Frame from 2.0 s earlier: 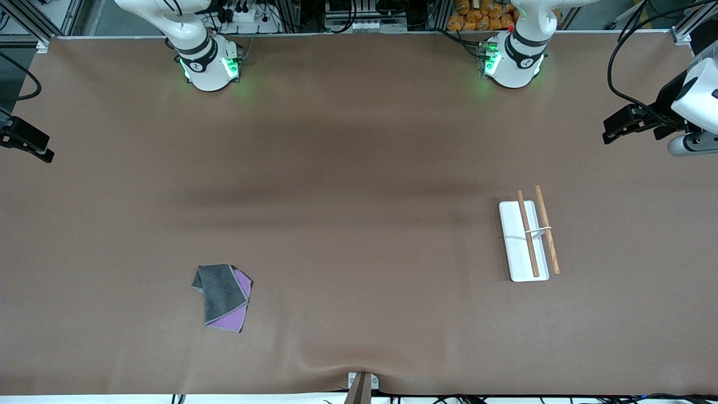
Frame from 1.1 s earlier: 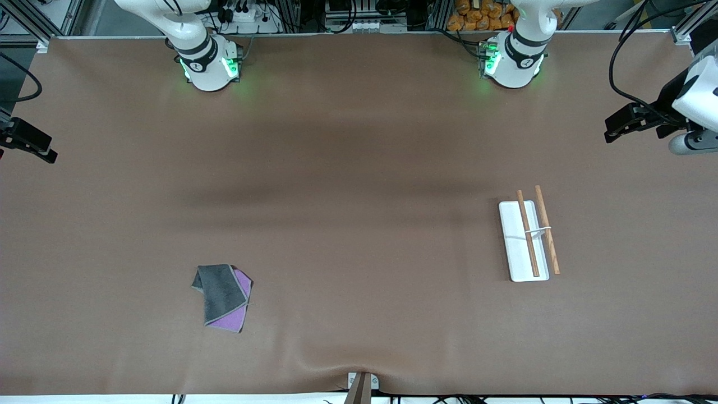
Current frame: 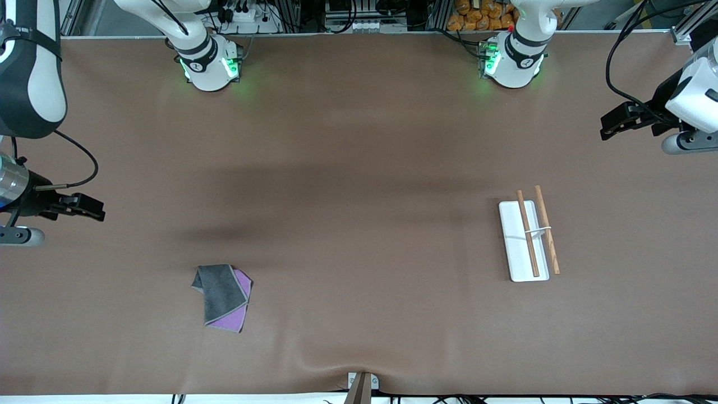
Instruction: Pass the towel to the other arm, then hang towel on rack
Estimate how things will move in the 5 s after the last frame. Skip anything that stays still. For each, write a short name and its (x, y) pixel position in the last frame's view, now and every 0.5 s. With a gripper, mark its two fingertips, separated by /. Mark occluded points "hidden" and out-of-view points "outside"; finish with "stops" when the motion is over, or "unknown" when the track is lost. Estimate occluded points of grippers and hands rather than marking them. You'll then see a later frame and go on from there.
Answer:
grey and purple towel: (223, 296) (223, 296) (223, 296) (223, 296) (224, 297) (221, 294) (226, 280) (269, 264) (320, 255) (373, 245) (413, 234)
robot's left gripper: (603, 136)/(650, 132) (601, 136)/(647, 132) (597, 140)/(643, 136) (596, 146)/(640, 142) (593, 149)/(636, 145) (593, 149)/(636, 145) (593, 149)/(636, 145) (593, 149)/(636, 145) (593, 150)/(636, 145) (584, 172)/(625, 169) (541, 212)/(571, 206)
robot's right gripper: (58, 216)/(101, 217) (89, 254)/(130, 252) (151, 281)/(186, 278) (178, 286)/(211, 280) (193, 287)/(224, 281) (209, 278)/(216, 277) (220, 269)/(223, 268) (266, 253)/(270, 254) (305, 244)/(308, 247) (371, 239)/(373, 243) (416, 229)/(416, 233)

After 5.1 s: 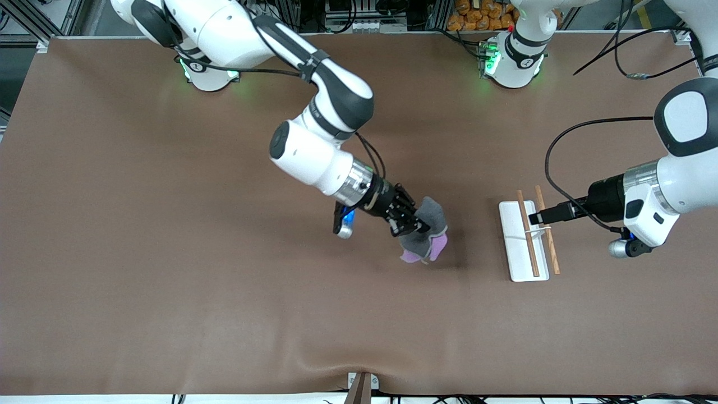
grey and purple towel: (424, 231) (434, 226) (436, 224) (436, 224) (436, 224) (436, 224) (436, 225) (439, 226) (446, 226) (474, 221) (496, 223)
robot's left gripper: (531, 220)/(557, 213) (501, 233)/(525, 225) (474, 246)/(492, 238) (451, 241)/(465, 234) (449, 240)/(459, 235) (449, 240)/(459, 236) (453, 240)/(458, 238) (454, 239)/(454, 238) (459, 239)/(459, 238) (489, 225)/(490, 225) (530, 227)/(531, 228)
robot's right gripper: (426, 225)/(427, 229) (440, 217)/(440, 222) (439, 218)/(440, 222) (439, 218)/(439, 222) (439, 218)/(439, 222) (439, 218)/(439, 223) (439, 218)/(439, 223) (438, 219)/(438, 224) (433, 210)/(433, 234) (414, 215)/(420, 243) (377, 219)/(394, 244)

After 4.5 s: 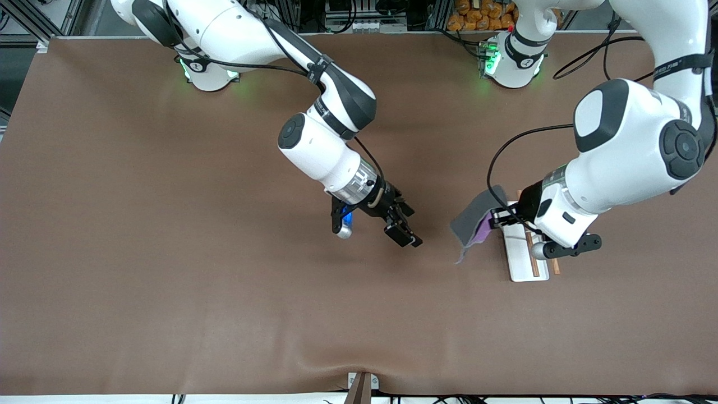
grey and purple towel: (477, 221) (497, 223) (518, 225) (531, 228) (535, 232) stops
robot's left gripper: (492, 224)/(493, 224) (533, 228)/(534, 228) (546, 229)/(547, 229) (553, 232)/(554, 232) (565, 235)/(566, 235) (568, 236)/(568, 235) (570, 236)/(571, 236) (566, 237)/(574, 235) (565, 241)/(593, 235) (584, 226)/(621, 224) (601, 202)/(645, 201)
robot's right gripper: (411, 216)/(418, 243) (374, 220)/(392, 244) (323, 231)/(348, 252) (227, 240)/(262, 249) (157, 250)/(195, 251) (111, 229)/(155, 226) (66, 203)/(112, 201) (57, 175)/(103, 175) (67, 176)/(112, 176) (56, 177)/(102, 178) (55, 168)/(102, 170)

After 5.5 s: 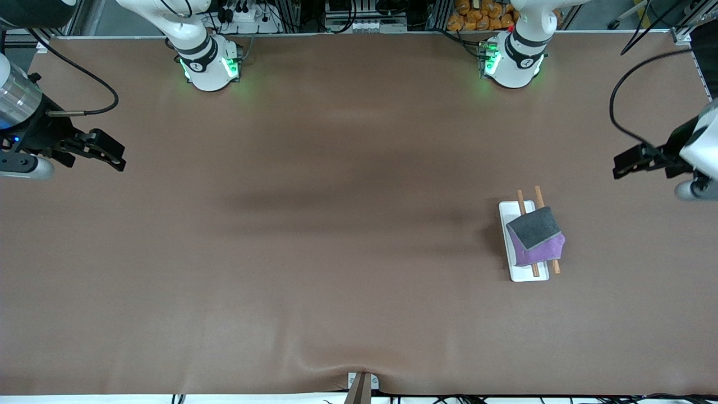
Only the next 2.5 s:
robot's left gripper: (616, 174)/(664, 173) (605, 149)/(654, 149) (603, 139)/(652, 138) (603, 125)/(651, 125) (606, 123)/(653, 123) (593, 122)/(641, 123)
robot's right gripper: (74, 163)/(121, 167) (49, 161)/(96, 168) (32, 161)/(79, 169) (34, 161)/(81, 168) (21, 165)/(73, 165) (21, 165)/(72, 164)

